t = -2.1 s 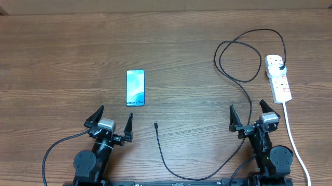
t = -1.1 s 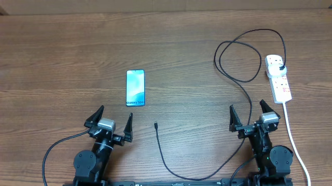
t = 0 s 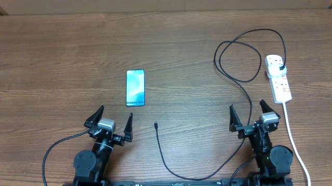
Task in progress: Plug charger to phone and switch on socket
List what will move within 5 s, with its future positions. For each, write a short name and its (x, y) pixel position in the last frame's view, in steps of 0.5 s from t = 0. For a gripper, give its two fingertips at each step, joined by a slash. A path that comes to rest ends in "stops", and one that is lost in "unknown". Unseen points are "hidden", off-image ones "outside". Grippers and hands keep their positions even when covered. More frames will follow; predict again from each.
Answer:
robot's left gripper: (104, 107)/(131, 114) (104, 107)/(131, 114) (105, 108)/(131, 114) (93, 110)/(123, 114) (95, 78)/(126, 77) (124, 73)/(126, 73) (136, 81)/(136, 81) (127, 82)/(143, 80) (124, 86)/(144, 84) (123, 85)/(145, 84) (125, 86)/(148, 85)

